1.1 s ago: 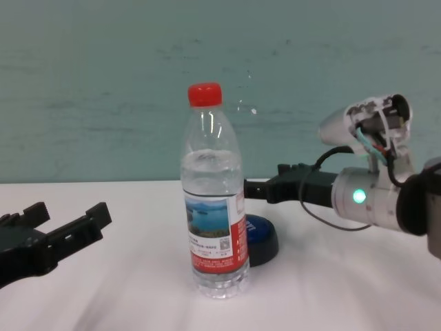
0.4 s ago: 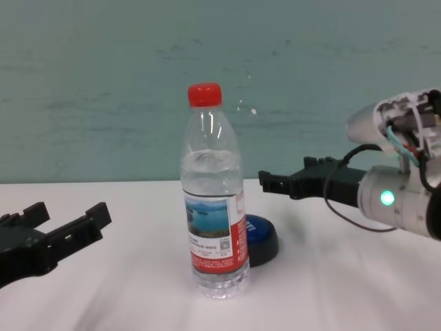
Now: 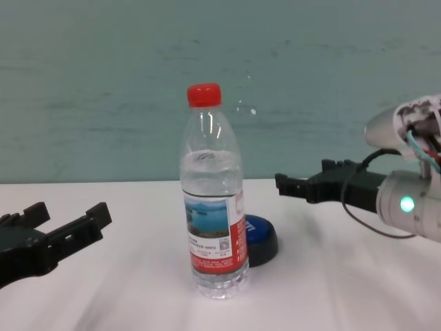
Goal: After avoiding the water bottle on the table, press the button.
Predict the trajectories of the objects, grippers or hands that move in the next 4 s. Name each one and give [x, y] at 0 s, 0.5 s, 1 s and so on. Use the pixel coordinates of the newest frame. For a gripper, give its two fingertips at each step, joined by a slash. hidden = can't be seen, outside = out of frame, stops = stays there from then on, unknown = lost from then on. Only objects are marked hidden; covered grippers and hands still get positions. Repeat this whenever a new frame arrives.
robot's right gripper: [274, 165]/[319, 154] [289, 166]/[336, 154] [295, 163]/[344, 152] [297, 160]/[348, 148] [298, 156]/[351, 144] [295, 155]/[351, 142] [291, 162]/[349, 148] [283, 172]/[343, 159] [278, 180]/[338, 167]

